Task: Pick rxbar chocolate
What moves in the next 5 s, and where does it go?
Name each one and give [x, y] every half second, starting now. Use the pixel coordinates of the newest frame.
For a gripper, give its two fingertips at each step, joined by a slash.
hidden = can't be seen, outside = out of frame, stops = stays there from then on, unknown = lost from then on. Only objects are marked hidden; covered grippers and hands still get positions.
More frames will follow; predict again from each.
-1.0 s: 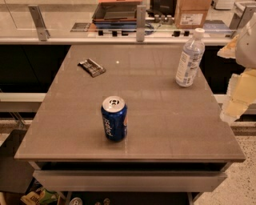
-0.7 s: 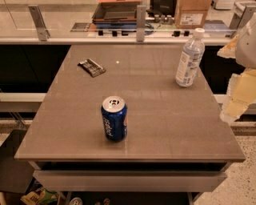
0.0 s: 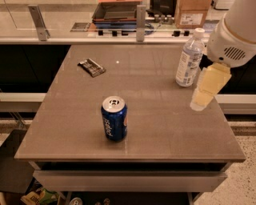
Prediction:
robot gripper: [196, 108]/[205, 50] [175, 94]/[193, 44] [158, 84]/[182, 41] [141, 79]/[167, 41] [126, 79]/[151, 43] [115, 82]/[138, 47] [99, 84]/[122, 51] [90, 82]/[111, 52] [86, 83]/[106, 55] [83, 84]/[103, 58] [82, 84]/[100, 59]

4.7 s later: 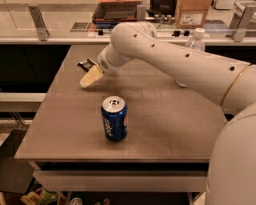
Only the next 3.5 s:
dark chocolate RXBAR: [92, 68] [92, 68] [92, 68] [91, 68] [89, 69] [84, 71] [86, 68] [88, 66]
robot gripper: [83, 85]/[102, 59] [81, 83]/[100, 59] [79, 82]/[97, 59] [79, 80]/[95, 60] [80, 78]/[92, 64] [80, 77]/[86, 67] [83, 75]/[88, 65] [85, 72]/[89, 63]

